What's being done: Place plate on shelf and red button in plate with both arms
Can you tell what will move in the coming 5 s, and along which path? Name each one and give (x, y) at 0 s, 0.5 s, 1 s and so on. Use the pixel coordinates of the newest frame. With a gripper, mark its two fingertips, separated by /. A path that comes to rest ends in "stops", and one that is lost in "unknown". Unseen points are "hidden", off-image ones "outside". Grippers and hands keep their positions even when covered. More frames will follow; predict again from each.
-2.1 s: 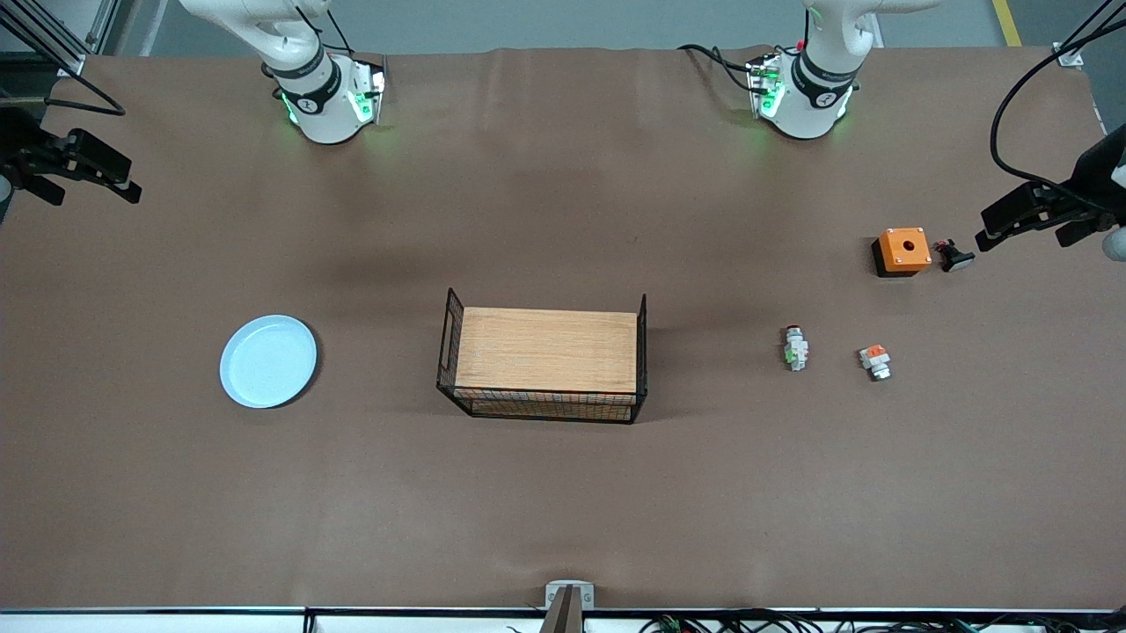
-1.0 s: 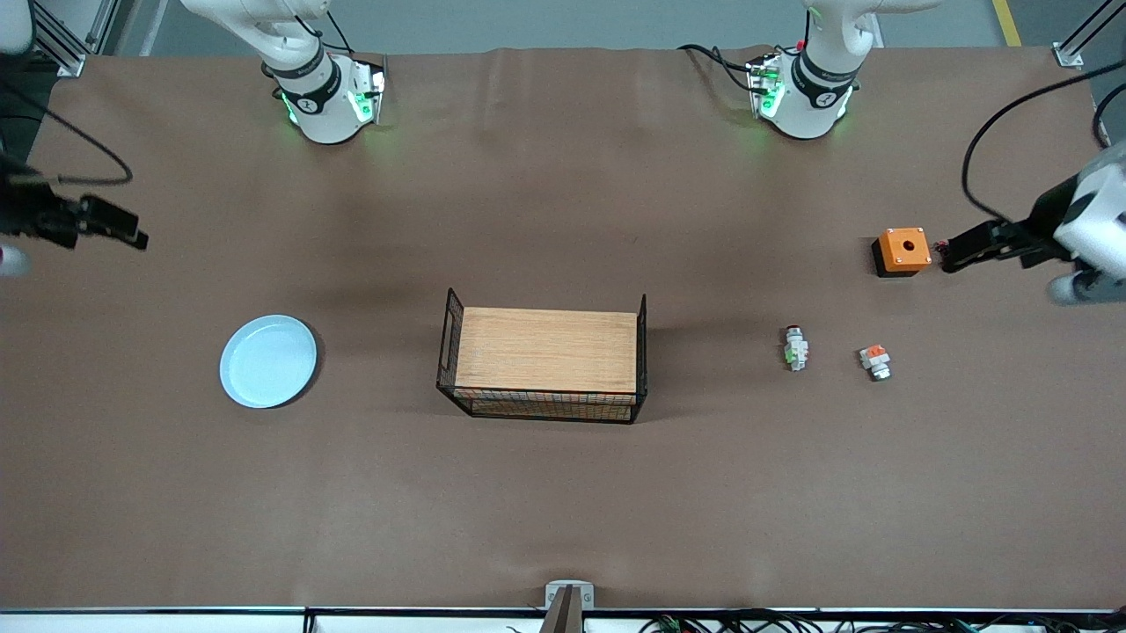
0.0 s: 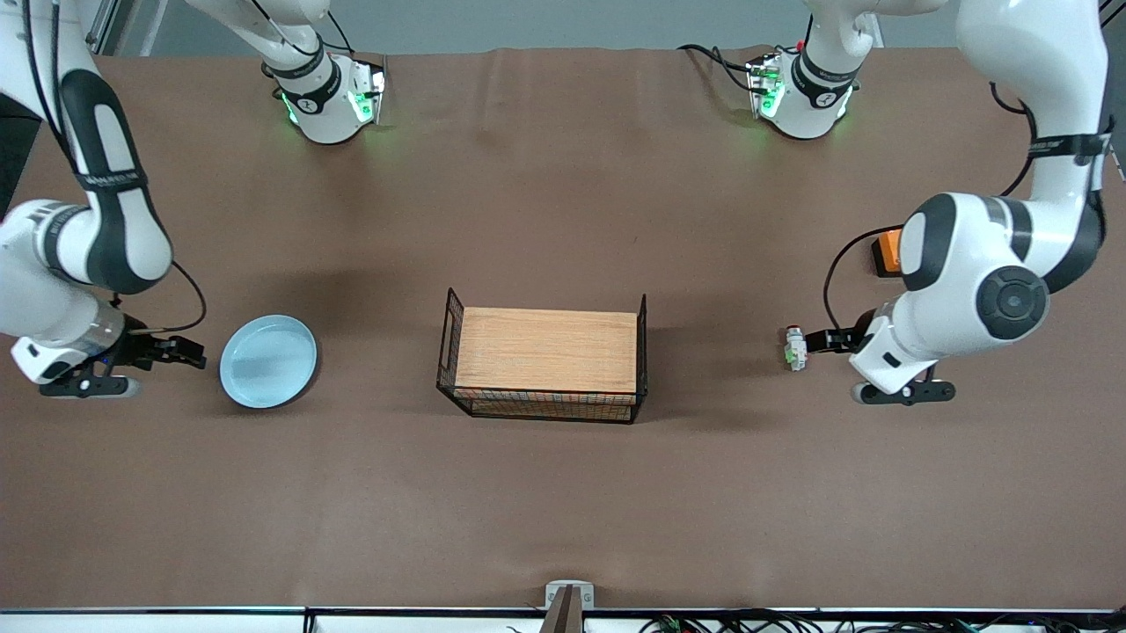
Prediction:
light blue plate: (269, 360) (269, 360) (269, 360) (264, 362) (259, 362) (233, 318) (267, 261) (375, 242) (455, 262) (507, 295) (536, 318)
red button with white-green body: (795, 348) (795, 348) (795, 348) (795, 348) (795, 348) (795, 348) (800, 354) (821, 350) (836, 341) (843, 331) (826, 328)
robot's left gripper: (814, 348)/(868, 345) (782, 353)/(830, 353) (776, 353)/(822, 356) (772, 352)/(816, 355) (779, 352)/(805, 355) (784, 355)/(800, 356) (788, 363)/(804, 364) (809, 359)/(828, 361) (835, 342)/(856, 342) (834, 339)/(854, 336) (816, 345)/(835, 336)
robot's right gripper: (149, 365)/(199, 364) (189, 369)/(232, 367) (197, 370)/(235, 366) (214, 369)/(226, 367) (213, 365)/(215, 364) (169, 320)/(171, 320) (202, 217)/(203, 218) (357, 185)/(358, 188) (461, 205)/(462, 207) (507, 243)/(507, 245) (536, 267)/(536, 269)

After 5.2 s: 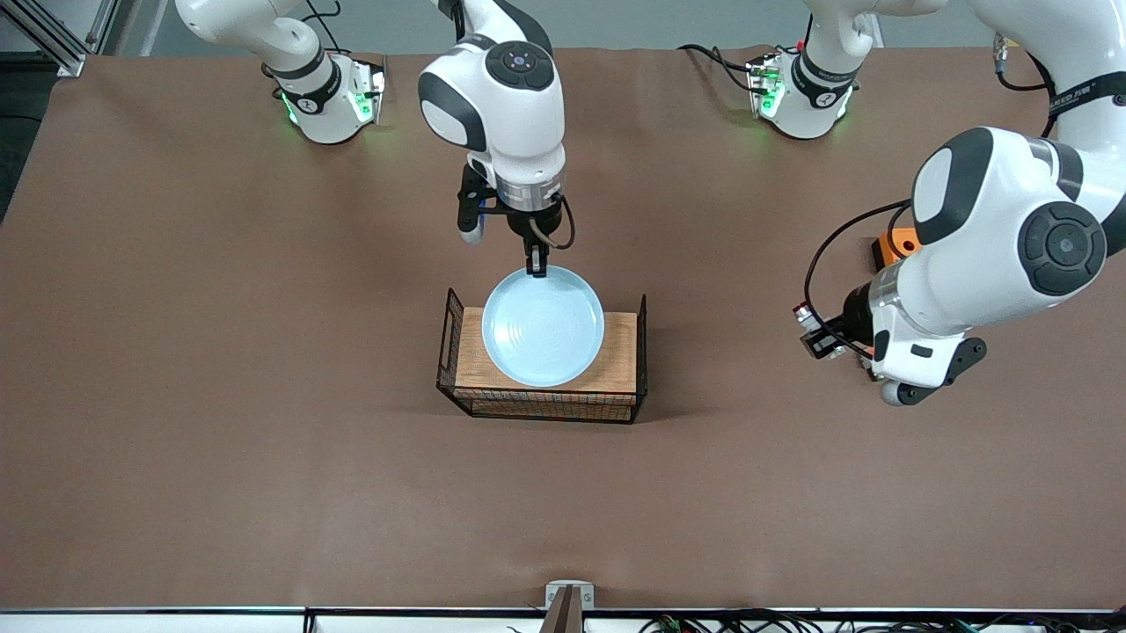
red button with white-green body: (816, 327) (784, 321) (751, 319) (723, 328) (715, 328) (692, 319) (657, 306) (611, 309) (588, 318) (564, 327) (552, 337)
robot's left gripper: (807, 344)/(824, 333) (783, 341)/(796, 325) (749, 336)/(759, 317) (725, 350)/(732, 330) (724, 352)/(731, 332) (699, 340)/(703, 320) (663, 324)/(665, 303) (608, 326)/(609, 306) (573, 336)/(572, 316) (564, 346)/(565, 328) (558, 351)/(558, 333)
robot's right gripper: (540, 273)/(540, 275) (548, 284)/(548, 286) (547, 286)/(547, 288) (548, 285)/(548, 289) (546, 272)/(547, 308) (547, 270)/(547, 314) (522, 276)/(531, 325) (404, 282)/(447, 324) (234, 284)/(297, 309) (95, 296)/(166, 301) (52, 296)/(125, 297)

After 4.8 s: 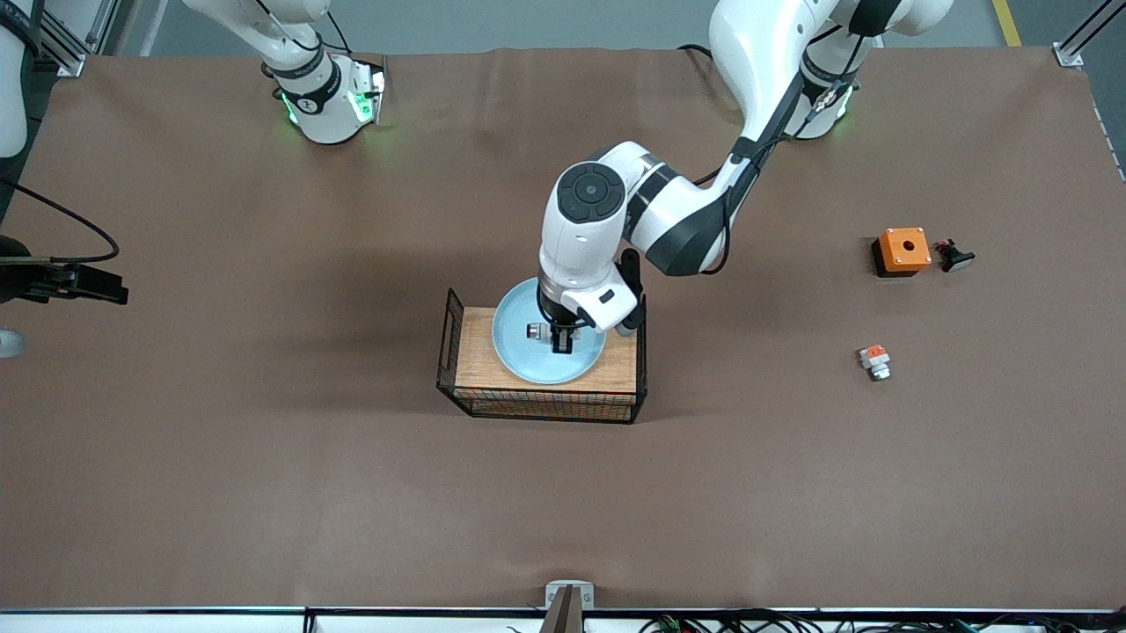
robot's left gripper: (557, 345)/(557, 328) (555, 356)/(556, 338) (553, 365)/(554, 332) (568, 354)/(567, 299) (697, 281)/(716, 221) (864, 229)/(906, 177) (964, 207)/(1020, 174) (1017, 211)/(1081, 190) (1014, 224)/(1080, 208) (1005, 243)/(1077, 232) (1004, 260)/(1078, 254)
robot's right gripper: (51, 296)/(123, 297) (53, 297)/(126, 297) (24, 253)/(100, 254) (26, 225)/(103, 224) (38, 198)/(112, 198) stops

